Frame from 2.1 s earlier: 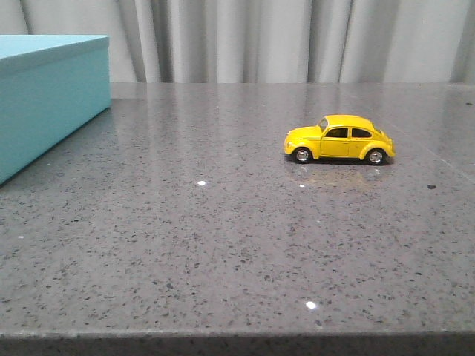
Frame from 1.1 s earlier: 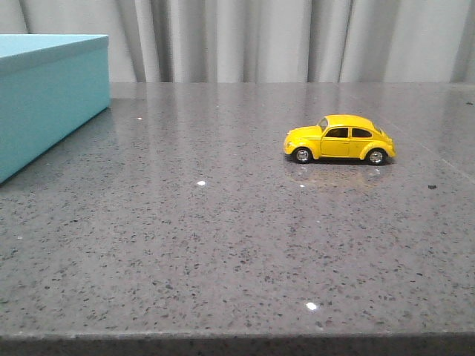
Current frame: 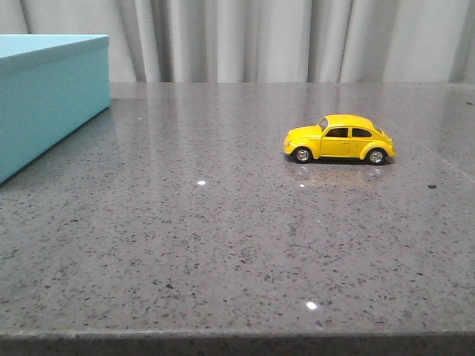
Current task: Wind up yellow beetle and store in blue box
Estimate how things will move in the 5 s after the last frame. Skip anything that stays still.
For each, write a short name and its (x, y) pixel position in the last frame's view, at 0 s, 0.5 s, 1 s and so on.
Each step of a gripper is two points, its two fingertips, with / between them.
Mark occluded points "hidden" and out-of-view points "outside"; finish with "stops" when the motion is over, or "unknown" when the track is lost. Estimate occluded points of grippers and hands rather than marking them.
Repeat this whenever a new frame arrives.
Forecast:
yellow toy beetle car: (339, 140) (339, 140) (339, 140) (339, 140) (339, 140) (335, 140) (366, 141) (422, 141) (413, 140) (233, 140) (107, 140)
robot's right gripper: outside outside (362, 12)/(408, 24) (316, 83)/(363, 93) (311, 106)/(357, 116) (304, 109)/(349, 119) (316, 118)/(362, 125) (378, 122)/(427, 120) (442, 60)/outside outside outside

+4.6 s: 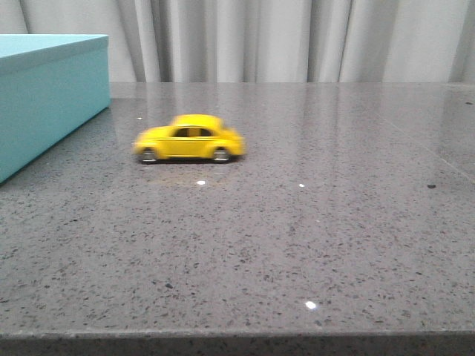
yellow toy beetle car: (189, 140) (107, 140) (105, 140) (105, 140) (105, 140) (105, 140) (105, 140) (107, 135) (109, 127) hidden hidden
robot's left gripper: outside outside outside outside (116, 25)/(119, 42) (131, 99)/(133, 119) (136, 122)/(138, 141) (136, 125)/(138, 139) (153, 53)/(161, 63) outside outside

